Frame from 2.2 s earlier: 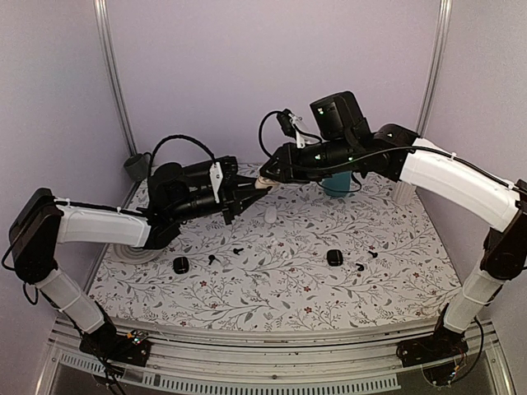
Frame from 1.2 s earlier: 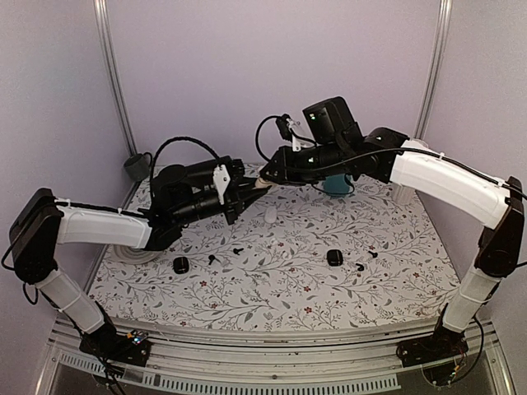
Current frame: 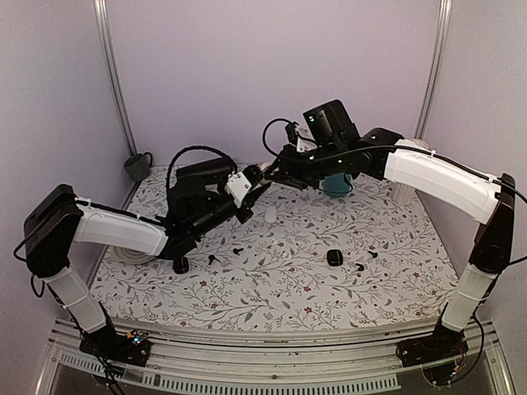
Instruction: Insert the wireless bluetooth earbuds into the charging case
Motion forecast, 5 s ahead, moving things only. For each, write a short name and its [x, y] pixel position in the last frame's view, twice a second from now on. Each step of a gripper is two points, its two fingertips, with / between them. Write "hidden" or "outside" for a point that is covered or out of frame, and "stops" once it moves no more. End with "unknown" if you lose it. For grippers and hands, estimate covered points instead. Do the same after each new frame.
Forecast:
cream charging case: [264, 174] [264, 175] [263, 176] [262, 179] [259, 184] [257, 187] [257, 187] [257, 186] [257, 186] [258, 186] [261, 189]
robot's left gripper: [264, 178]/[269, 185] [272, 180]/[276, 187] [263, 177]/[266, 184] [260, 189]/[260, 195] [253, 193]/[254, 199] [252, 193]/[253, 198] [252, 193]/[253, 199] [252, 192]/[254, 198] [253, 193]/[254, 198] stops
robot's right gripper: [264, 177]/[271, 180] [275, 161]/[284, 164] [293, 170]/[303, 171] [327, 199]/[346, 201] [331, 224]/[344, 226] [324, 219]/[334, 220] [327, 224]/[334, 224] stops

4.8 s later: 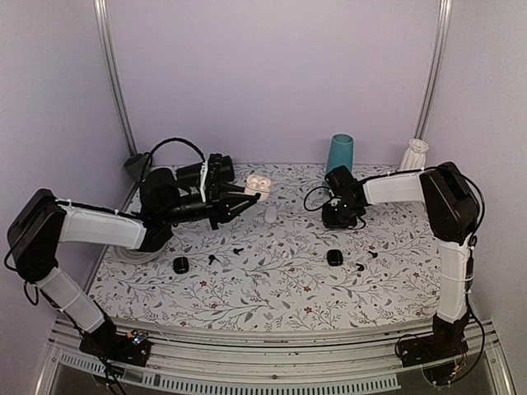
cream charging case: [258, 187] [266, 191] [267, 195] [265, 199] [265, 204] [268, 201] [267, 198] stops
first cream earbud: [254, 183] [263, 187] [264, 191] [262, 195] [262, 202] [265, 199] [264, 195] stops
robot's left gripper: [253, 193]/[254, 198] [261, 196]/[263, 200] [262, 200]/[262, 203] [260, 205]/[259, 210] [261, 208]/[260, 214] [262, 206]/[262, 212] [263, 206]/[263, 210] [264, 205]/[263, 207] stops
robot's right gripper: [328, 225]/[331, 225] [324, 213]/[327, 213] [311, 196]/[316, 194] [303, 189]/[308, 187] [295, 187]/[301, 184] [282, 193]/[287, 189] [277, 192]/[283, 188] [278, 191]/[284, 186] [277, 193]/[283, 189] stops

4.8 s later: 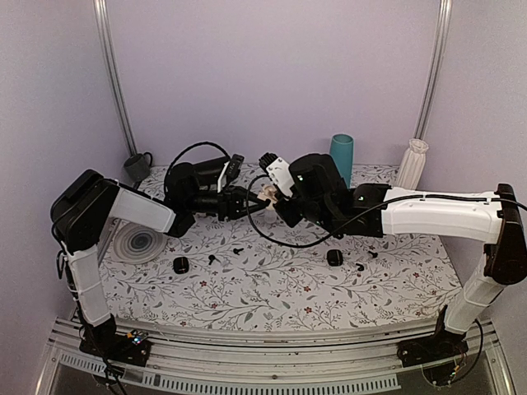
cream charging case: [268, 197] [268, 196] [265, 189] [266, 188] [266, 188] [266, 190] [268, 194] [270, 198] [271, 196] [272, 183] [276, 167]
robot's left gripper: [265, 202]/[264, 204] [265, 201]/[264, 203] [264, 195]/[263, 198] [262, 193]/[262, 197] [261, 193]/[261, 197] [260, 196]/[259, 202] [266, 202]/[265, 208] [267, 200]/[266, 207] [267, 198]/[266, 205] [268, 188]/[268, 193] [273, 170]/[272, 171]
robot's right gripper: [275, 195]/[280, 190] [272, 197]/[277, 192] [265, 200]/[273, 193] [267, 195]/[276, 188] [286, 168]/[297, 164] [282, 167]/[292, 167] [270, 181]/[276, 181] [269, 186]/[275, 186] [287, 176]/[294, 174] [298, 166]/[310, 162] [299, 163]/[309, 158]

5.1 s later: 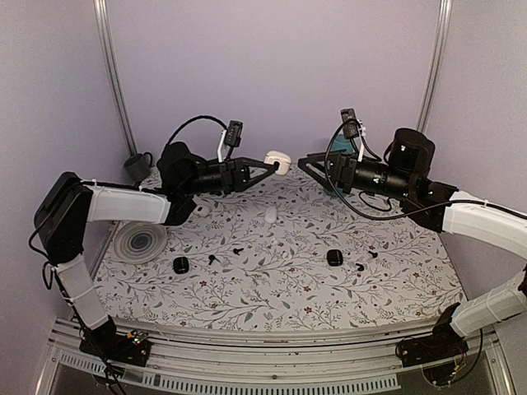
cream charging case: [278, 162] [285, 163] [287, 163] [287, 161] [287, 160] [304, 166] [327, 174] [347, 201] [350, 210] [351, 215] [352, 216]
robot's left gripper: [275, 169]/[274, 170] [280, 170]/[280, 171] [284, 172]/[283, 172] [285, 168]/[284, 169] [285, 168]/[284, 168] [280, 174]/[281, 176] [247, 157]/[262, 167] [216, 161]/[237, 163] [204, 173]/[225, 173] [208, 176]/[228, 176] [212, 182]/[232, 181]
robot's right gripper: [299, 163]/[308, 159] [295, 168]/[301, 168] [289, 171]/[293, 172] [291, 168]/[293, 168] [291, 168]/[293, 168] [294, 164]/[296, 165] [325, 174]/[328, 175] [351, 202]/[353, 205] [350, 209]/[352, 211] [352, 215]/[360, 222] [359, 220]/[372, 229]

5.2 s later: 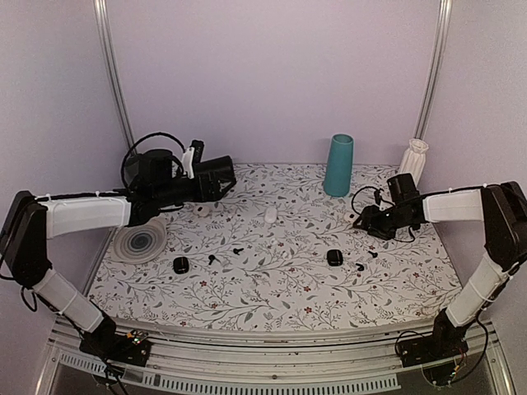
black charging case: [334, 258] [334, 258] [334, 258] [332, 256] [325, 251] [302, 232] [292, 224] [288, 226] [288, 223] [290, 219] [283, 200]
robot's left gripper: [216, 183]/[235, 182] [224, 180]/[243, 179] [225, 180]/[244, 179] [228, 181]/[246, 179] [243, 200]/[258, 195] [269, 212]/[278, 206] [279, 221]/[286, 216] [285, 230]/[290, 226] [287, 228]/[290, 226] [286, 221]/[288, 220] [274, 186]/[275, 186]
robot's right gripper: [353, 225]/[367, 232] [334, 244]/[348, 248] [326, 256]/[343, 257] [322, 258]/[338, 257] [320, 254]/[333, 252] [296, 232]/[308, 226] [286, 228]/[297, 219] [284, 232]/[295, 221] [283, 232]/[294, 221] [280, 232]/[301, 213] [289, 207]/[308, 195]

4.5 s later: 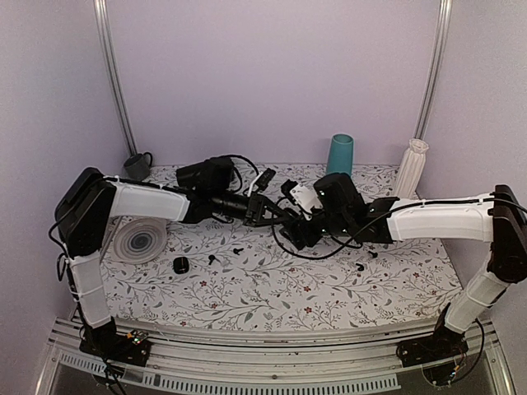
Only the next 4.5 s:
black charging case: [290, 219] [283, 199] [276, 178] [278, 181] [281, 182] [283, 183] stops
robot's left gripper: [285, 219]/[287, 218] [273, 185]/[274, 186] [271, 178]/[271, 182] [274, 181]/[273, 185] [276, 188]/[275, 192] [278, 185]/[277, 190] stops
robot's right gripper: [282, 231]/[302, 213] [289, 205]/[307, 194] [284, 184]/[295, 178] [284, 181]/[295, 177] [293, 170]/[304, 169] [300, 168]/[310, 167] [296, 179]/[302, 173] [286, 177]/[290, 173] [286, 181]/[288, 178] [287, 179]/[288, 178]

